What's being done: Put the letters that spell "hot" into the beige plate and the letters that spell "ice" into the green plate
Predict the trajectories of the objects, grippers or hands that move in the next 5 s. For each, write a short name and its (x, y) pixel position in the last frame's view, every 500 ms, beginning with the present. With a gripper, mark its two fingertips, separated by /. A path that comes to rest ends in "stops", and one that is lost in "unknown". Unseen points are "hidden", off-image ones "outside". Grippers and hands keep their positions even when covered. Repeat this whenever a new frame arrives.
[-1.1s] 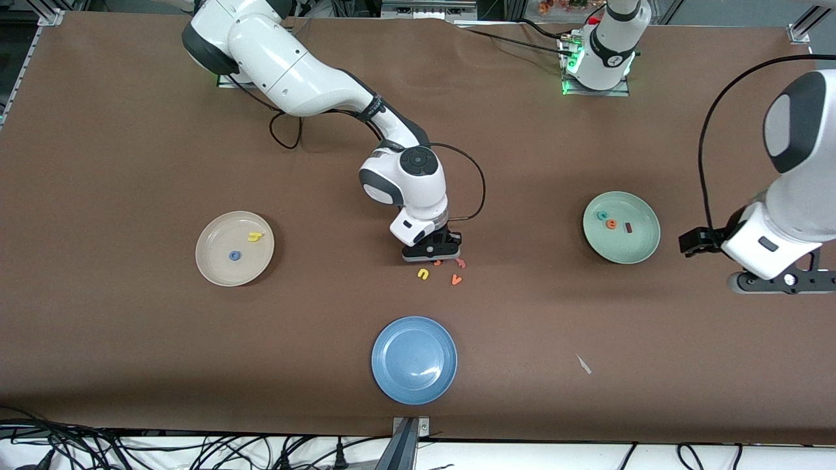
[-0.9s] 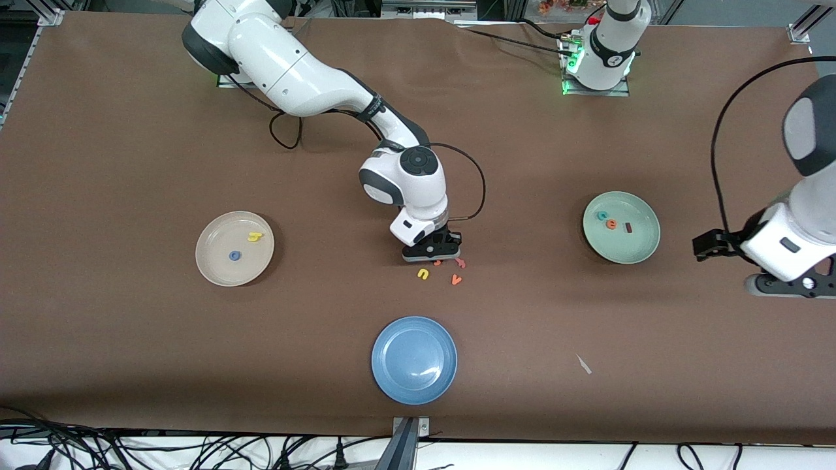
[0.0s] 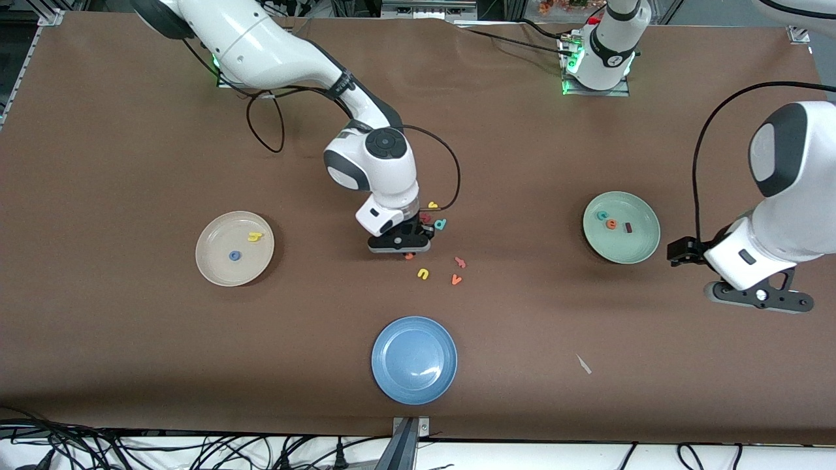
small orange letter: (410, 255) hidden hidden hidden hidden hidden (218, 235) stops
robot's left gripper: (675, 261)/(727, 268) (662, 260)/(713, 269) (666, 260)/(718, 268) (664, 255)/(716, 263) (664, 241)/(715, 249) (689, 236)/(741, 241) (694, 236)/(746, 242) (699, 235)/(752, 241) (698, 235)/(751, 240) (684, 234)/(737, 241) (606, 233)/(656, 245)
robot's right gripper: (405, 253)/(412, 253) (360, 242)/(367, 243) (302, 232)/(309, 232) (229, 226)/(237, 225) (200, 227)/(208, 226) (202, 236)/(217, 234) (177, 237)/(215, 234) (140, 206)/(183, 206) (87, 166)/(136, 168) (106, 166)/(155, 164) (111, 172)/(160, 170)

